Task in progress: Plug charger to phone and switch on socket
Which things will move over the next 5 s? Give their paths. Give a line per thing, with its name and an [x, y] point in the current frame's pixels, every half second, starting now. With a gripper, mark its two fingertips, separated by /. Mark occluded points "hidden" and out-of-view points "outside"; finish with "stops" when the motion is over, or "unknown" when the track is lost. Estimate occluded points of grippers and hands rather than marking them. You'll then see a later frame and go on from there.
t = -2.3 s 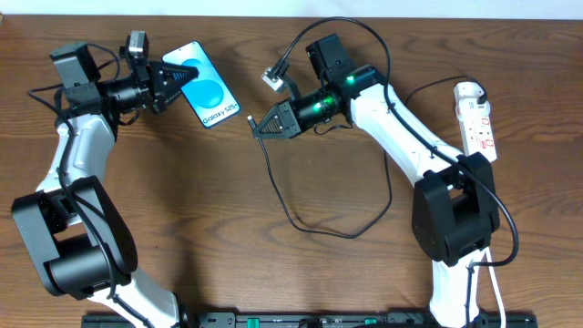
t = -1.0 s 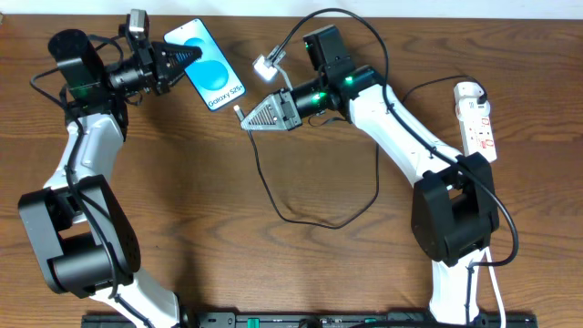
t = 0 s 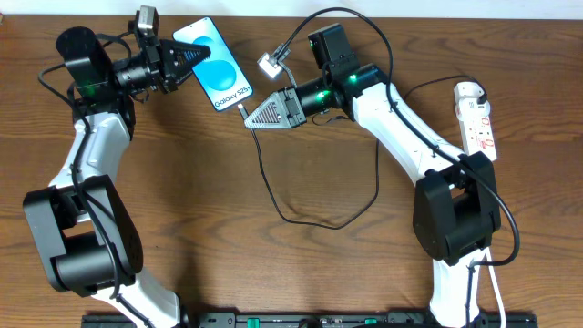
blue-screen smartphone: [213, 64] [216, 65] [217, 65] [219, 63] [221, 61] [223, 62] [226, 67] [230, 74] [244, 91] [249, 122] [250, 144]
black charger cable: [377, 166] [377, 166] [377, 166] [376, 165] [375, 164] [374, 164] [374, 164] [373, 165] [376, 169] [385, 178] [392, 184]
robot's left gripper: [208, 51]/[208, 51] [211, 52]/[211, 51] [213, 52]/[213, 52] [215, 53]/[215, 52] [217, 52]/[217, 51] [222, 51]/[222, 50] [227, 57]/[227, 56] [226, 63]/[226, 62] [245, 79]/[245, 78] [251, 133]/[252, 132] [246, 137]/[247, 136]
robot's right gripper: [247, 124]/[247, 124] [247, 124]/[247, 124] [247, 124]/[247, 124] [248, 123]/[248, 123] [252, 118]/[252, 118] [250, 114]/[250, 114] [256, 119]/[257, 119] [303, 97]/[311, 100] [321, 107]/[333, 110] [325, 111]/[338, 114] [322, 120]/[335, 121]

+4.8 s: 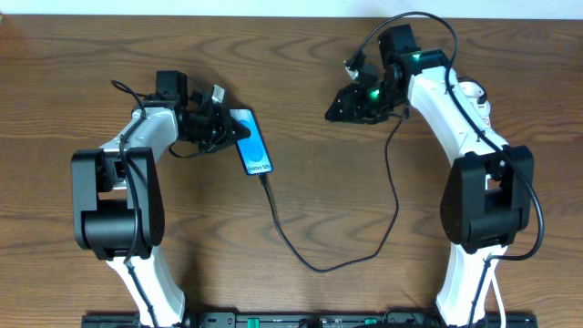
robot's left gripper: [247, 134]/[248, 133] [244, 141]/[249, 137] [233, 149]/[243, 143] [224, 150]/[237, 142] [187, 118]/[203, 110] [175, 116]/[208, 101] stops
robot's right gripper: [327, 117]/[341, 119] [321, 122]/[335, 123] [322, 124]/[336, 124] [322, 124]/[337, 125] [323, 124]/[336, 124] [322, 123]/[336, 124] [321, 119]/[336, 119] [337, 108]/[352, 109] [392, 92]/[402, 94] [453, 88]/[453, 88] [533, 101]/[533, 101]

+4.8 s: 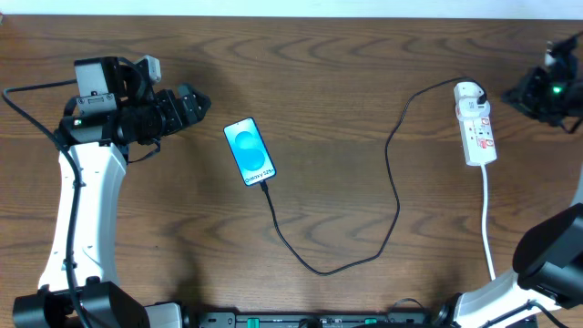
robot's right gripper: [507, 93]/[507, 93] [526, 113]/[526, 113] [511, 116]/[511, 116] [491, 116]/[491, 116] [490, 116]/[490, 116] [487, 116]/[487, 116] [487, 117]/[487, 117] [486, 119]/[486, 119] [487, 115]/[487, 115] [493, 112]/[494, 114] [522, 88]/[525, 91]

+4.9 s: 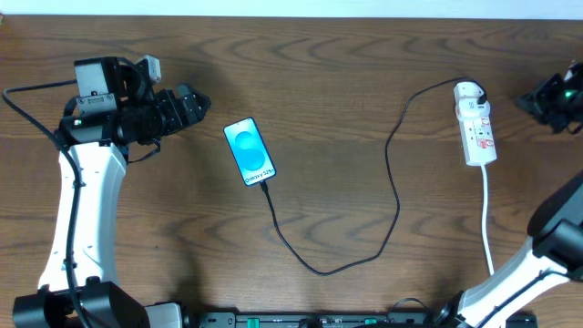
robot's right gripper: [522, 93]/[525, 97] [445, 63]/[449, 64] [396, 79]/[401, 80] [411, 88]/[420, 88] [428, 88]/[486, 83] [436, 69]/[497, 58] [437, 130]/[498, 117] [422, 175]/[476, 166] [417, 184]/[470, 176] [414, 189]/[466, 181] [414, 189]/[465, 181]

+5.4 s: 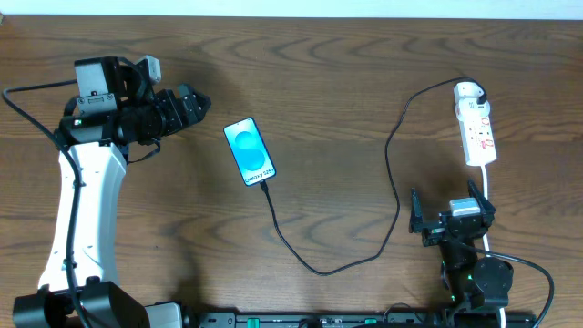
robot's left gripper: [175, 117]/[208, 101] [166, 115]/[202, 103] [159, 132]/[203, 136] [160, 168]/[206, 176] [159, 185]/[204, 190] [149, 185]/[197, 187] stops

